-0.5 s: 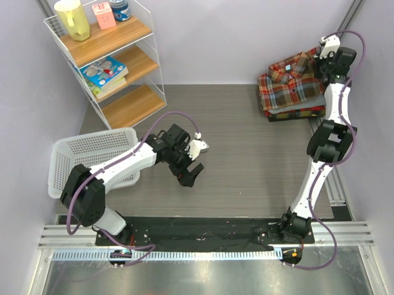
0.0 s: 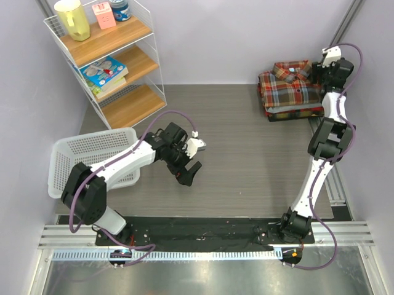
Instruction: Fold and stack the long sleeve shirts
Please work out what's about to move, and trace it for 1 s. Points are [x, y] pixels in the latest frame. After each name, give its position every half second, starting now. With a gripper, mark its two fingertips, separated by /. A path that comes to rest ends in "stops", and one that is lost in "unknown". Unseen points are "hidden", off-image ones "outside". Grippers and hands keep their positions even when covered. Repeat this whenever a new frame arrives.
robot's left gripper: [180, 169]/[191, 184] [180, 167]/[191, 181] [179, 162]/[191, 174]
robot's right gripper: [315, 74]/[332, 71] [331, 50]/[333, 50] [318, 74]/[319, 74]

